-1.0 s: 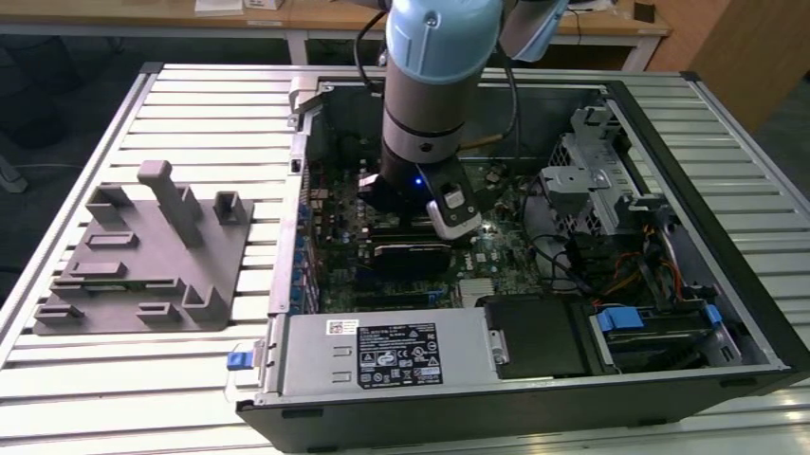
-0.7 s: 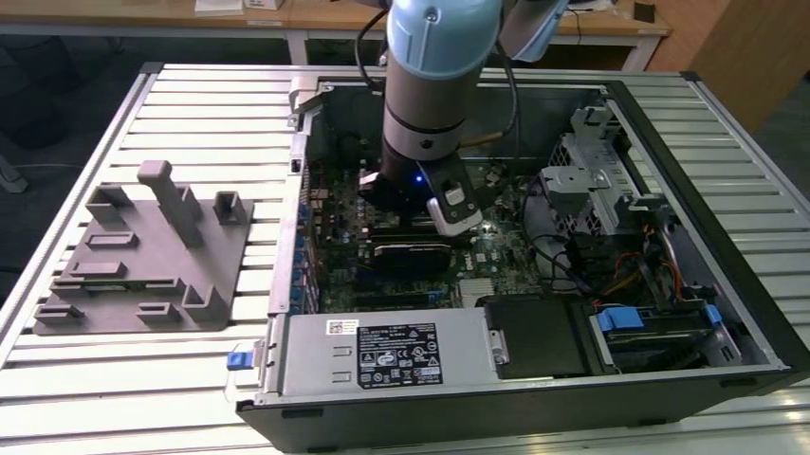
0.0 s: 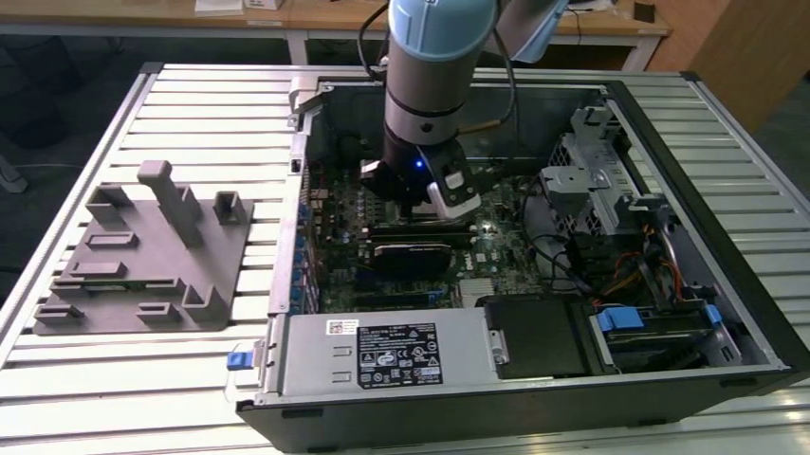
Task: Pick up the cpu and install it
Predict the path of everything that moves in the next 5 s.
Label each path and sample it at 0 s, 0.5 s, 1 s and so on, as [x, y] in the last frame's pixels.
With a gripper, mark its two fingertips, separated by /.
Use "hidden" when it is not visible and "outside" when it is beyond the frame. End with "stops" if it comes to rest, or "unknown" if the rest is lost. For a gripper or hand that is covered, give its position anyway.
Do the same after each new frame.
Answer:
gripper: [405, 211]/[405, 211] [408, 207]/[407, 207] [412, 205]/[411, 205] [417, 203]/[417, 203] [425, 202]/[425, 202] stops

